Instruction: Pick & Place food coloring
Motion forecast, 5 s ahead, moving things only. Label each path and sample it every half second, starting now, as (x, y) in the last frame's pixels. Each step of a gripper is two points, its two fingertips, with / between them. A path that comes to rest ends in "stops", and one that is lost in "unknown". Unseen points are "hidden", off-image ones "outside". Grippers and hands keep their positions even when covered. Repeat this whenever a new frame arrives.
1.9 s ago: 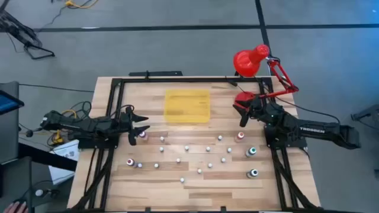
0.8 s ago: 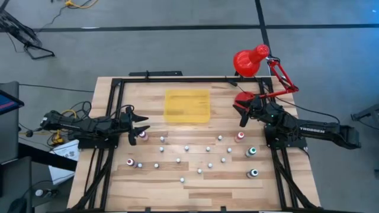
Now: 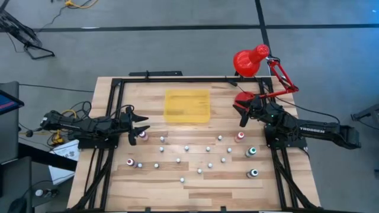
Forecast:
robot's left gripper: (149, 119)/(150, 126) (149, 119)/(150, 126) (149, 119)/(150, 126) (149, 119)/(150, 125) (148, 115)/(149, 121) (143, 108)/(145, 114) (147, 113)/(148, 117) (147, 117)/(147, 120) (149, 115)/(149, 121) (152, 115)/(155, 120) (141, 124)/(146, 128)

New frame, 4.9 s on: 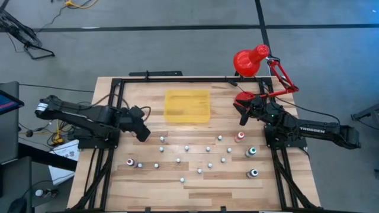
robot's left gripper: (142, 123)/(146, 127) (142, 130)/(146, 134) (141, 132)/(145, 136) (140, 132)/(144, 137) (139, 132)/(144, 136) (140, 131)/(144, 135) (139, 130)/(144, 134) (136, 128)/(142, 134) (133, 130)/(139, 135) (134, 131)/(139, 135) (143, 126)/(146, 129)

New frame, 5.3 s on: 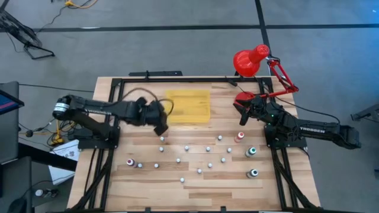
robot's left gripper: (159, 110)/(162, 114) (169, 94)/(172, 97) (171, 94)/(173, 97) (168, 92)/(170, 95) (170, 92)/(172, 95) (171, 88)/(175, 94) (163, 93)/(169, 100) (144, 123)/(151, 129) (133, 149)/(142, 155) (127, 160)/(137, 165) (127, 161)/(137, 165)

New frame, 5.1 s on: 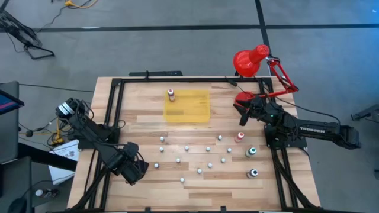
robot's left gripper: (128, 161)/(136, 165) (130, 162)/(134, 163) (136, 138)/(140, 141) (164, 112)/(168, 115) (169, 101)/(172, 104) (168, 101)/(171, 104) (168, 101)/(170, 104) (168, 101)/(171, 105) (170, 97)/(176, 104) (172, 93)/(177, 101) (183, 102)/(186, 112)

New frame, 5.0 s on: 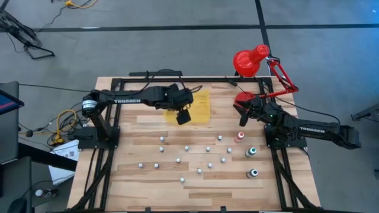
orange-red food coloring bottle: (239, 137) (239, 137) (239, 137) (239, 137) (239, 137) (239, 137) (239, 137) hidden hidden hidden (214, 112)
robot's left gripper: (183, 101)/(187, 111) (175, 112)/(178, 122) (169, 110)/(173, 119) (169, 107)/(173, 116) (170, 103)/(175, 113) (170, 103)/(175, 112) (170, 104)/(175, 112) (169, 104)/(174, 112) (168, 105)/(173, 113) (167, 101)/(172, 109) (163, 99)/(169, 107)
robot's right gripper: (233, 105)/(235, 102) (233, 105)/(235, 102) (233, 104)/(235, 102) (238, 94)/(239, 92) (234, 91)/(236, 90) (232, 112)/(237, 109) (234, 129)/(240, 125) (238, 138)/(243, 132) (239, 136)/(243, 132) (240, 134)/(242, 132) (217, 110)/(219, 108)

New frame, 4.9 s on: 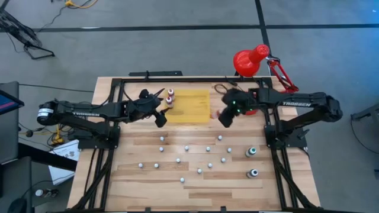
orange-red food coloring bottle: (216, 114) (203, 96) hidden hidden hidden (201, 95) stops
robot's left gripper: (164, 99)/(170, 107) (162, 100)/(168, 108) (160, 101)/(166, 110) (160, 101)/(166, 110) (160, 102)/(165, 110) (160, 102)/(166, 111) (160, 102)/(166, 111) (160, 109)/(165, 117) stops
robot's right gripper: (220, 113)/(222, 111) (207, 98)/(209, 95) (202, 96)/(204, 92) (202, 96)/(203, 92) (199, 96)/(202, 90) (212, 95)/(215, 88) (223, 120)/(226, 113) (221, 130)/(223, 121) (219, 141)/(218, 133) (218, 142)/(218, 134) (219, 139)/(219, 137)

